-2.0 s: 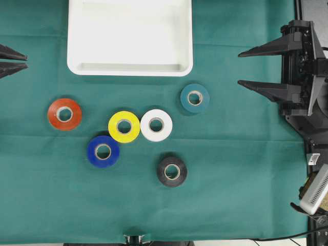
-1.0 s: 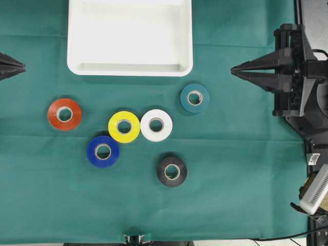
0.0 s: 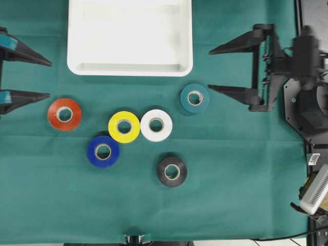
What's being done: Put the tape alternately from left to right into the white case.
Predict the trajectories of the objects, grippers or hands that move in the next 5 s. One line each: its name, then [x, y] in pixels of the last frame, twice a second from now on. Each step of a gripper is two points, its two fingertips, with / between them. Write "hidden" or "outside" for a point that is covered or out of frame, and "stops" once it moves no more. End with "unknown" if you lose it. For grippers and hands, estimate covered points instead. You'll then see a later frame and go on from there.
robot's left gripper: [52, 61]/[49, 100] [68, 66]/[67, 103] [79, 71]/[78, 106] stops
robot's right gripper: [211, 90]/[212, 53] [185, 93]/[186, 59] [170, 96]/[172, 64] [169, 97]/[170, 64] [170, 97]/[171, 65] [175, 100]/[176, 68] [194, 115]/[192, 82] [202, 118]/[200, 86] [204, 124]/[203, 94] [202, 124]/[201, 95] [198, 124]/[198, 96]

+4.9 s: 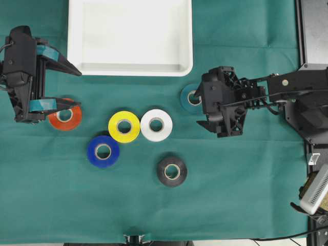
teal tape roll: [195, 98] [195, 98] [195, 98] [193, 98] [189, 94] [180, 82] [160, 51] [142, 28] [136, 14] stops
robot's right gripper: [199, 125]/[198, 96] [197, 124]/[197, 97] [195, 113]/[195, 107] [193, 111]/[193, 108] [191, 108]/[191, 104] [184, 104]/[184, 100] [159, 67]/[160, 64] [137, 40]/[137, 36] [135, 23]/[136, 20] [134, 23]/[135, 20] [129, 34]/[137, 5]

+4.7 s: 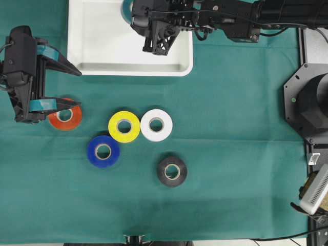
teal tape roll: [136, 10] [134, 13] [132, 17] stops
robot's left gripper: [81, 72]/[80, 107] [81, 72]/[80, 107] [80, 72]/[80, 107] [80, 72]/[80, 107] [81, 72]/[80, 107] [80, 72]/[80, 107] [80, 72]/[80, 107] [83, 77]/[82, 111] [89, 104]/[87, 136] [97, 119]/[94, 151] [102, 122]/[100, 152]
robot's right gripper: [133, 22]/[135, 18] [129, 34]/[137, 6] [129, 34]/[137, 5] [132, 58]/[137, 27] [137, 96]/[137, 65] [147, 111]/[145, 79] [149, 111]/[146, 79] stops

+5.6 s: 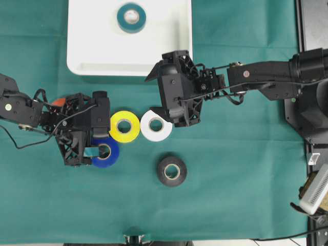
blue tape roll: [103, 152] [99, 156] [95, 160] [94, 150] [95, 121] [96, 92] [92, 54] [94, 46] [95, 46] stops
robot's left gripper: [105, 124]/[105, 154] [104, 137]/[104, 146] [101, 139]/[101, 148] [94, 144]/[93, 154] [92, 128]/[92, 137] [97, 79]/[98, 88] [91, 38]/[94, 47] [92, 31]/[96, 40] [92, 31]/[96, 40] [88, 21]/[97, 52] [88, 21]/[97, 52]

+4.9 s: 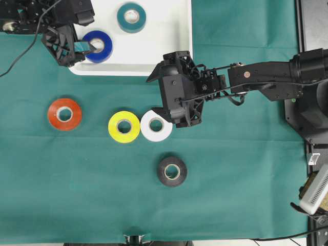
robot's left gripper: [88, 21]/[97, 52] [88, 18]/[98, 51] [86, 38]/[91, 72] [71, 60]/[71, 97] [66, 62]/[65, 99] stops
robot's right gripper: [153, 112]/[150, 81] [153, 111]/[150, 80] [153, 112]/[150, 81] [153, 112]/[150, 81] [153, 112]/[150, 81] [159, 128]/[153, 97] [159, 129]/[154, 99] [157, 126]/[152, 97] [156, 124]/[152, 96] [154, 122]/[150, 97] [153, 111]/[152, 107]

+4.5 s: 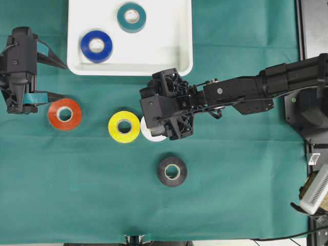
white tape roll: [156, 125] [156, 122] [156, 117] [155, 108] [156, 94] [160, 58] [165, 27] [164, 23] [163, 20] [162, 16] [162, 16]
robot's right gripper: [153, 121]/[150, 98] [153, 111]/[152, 107] [152, 111]/[152, 107] [154, 109]/[153, 105] [154, 87]/[154, 83] [160, 49]/[161, 45] [167, 18]/[168, 14] [166, 8]/[167, 4] [161, 20]/outside [162, 21]/outside [155, 61]/[160, 29]

